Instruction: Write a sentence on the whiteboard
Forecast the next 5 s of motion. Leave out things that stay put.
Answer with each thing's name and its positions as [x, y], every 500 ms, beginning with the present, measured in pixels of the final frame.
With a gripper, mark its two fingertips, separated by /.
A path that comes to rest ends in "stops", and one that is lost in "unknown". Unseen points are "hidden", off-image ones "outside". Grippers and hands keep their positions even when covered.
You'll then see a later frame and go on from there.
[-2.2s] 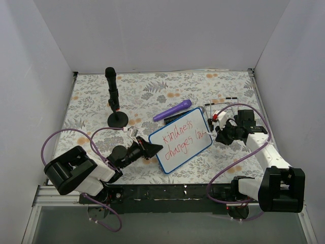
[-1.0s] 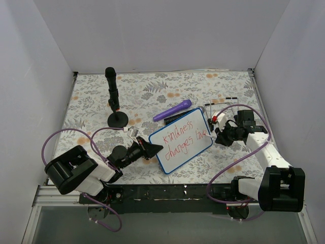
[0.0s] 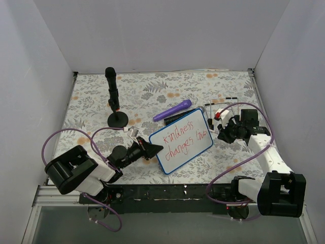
robot's right gripper: [218, 136]/[219, 135] [218, 136]/[218, 135] [217, 137]/[218, 136] [219, 138]/[220, 137] [219, 141]/[219, 140] [217, 140]/[218, 139] [217, 142]/[217, 141] [217, 142]/[218, 141] [215, 142]/[215, 141] [218, 135]/[218, 135] [221, 133]/[221, 132]

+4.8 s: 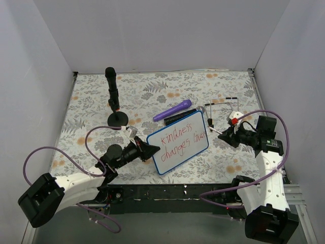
blue-framed whiteboard: [178, 143] [177, 130] [187, 115] [204, 102] [214, 102] [223, 103] [224, 104] [223, 104] stops
white marker with red tip: [217, 132] [224, 127] [226, 125] [222, 124] [222, 124] [223, 124] [223, 124] [223, 124] [222, 125] [222, 126] [220, 128]
robot's left gripper: [159, 146]/[160, 147] [158, 136]/[159, 136] [168, 118]/[169, 118] [184, 103]/[185, 104] [196, 97]/[196, 97] [203, 100]/[204, 101] [204, 101]/[204, 102] [202, 100]/[204, 101] [196, 102]/[202, 105] [174, 101]/[183, 106] [148, 122]/[160, 124]
robot's right gripper: [219, 135]/[219, 134] [224, 130]/[225, 129] [227, 128]/[228, 128] [223, 127]/[223, 126] [223, 127]/[223, 126] [223, 127]/[224, 126] [223, 127]/[224, 126] [223, 127]/[224, 126] [223, 128]/[223, 127] [222, 129]/[223, 128] [221, 131]/[222, 130]

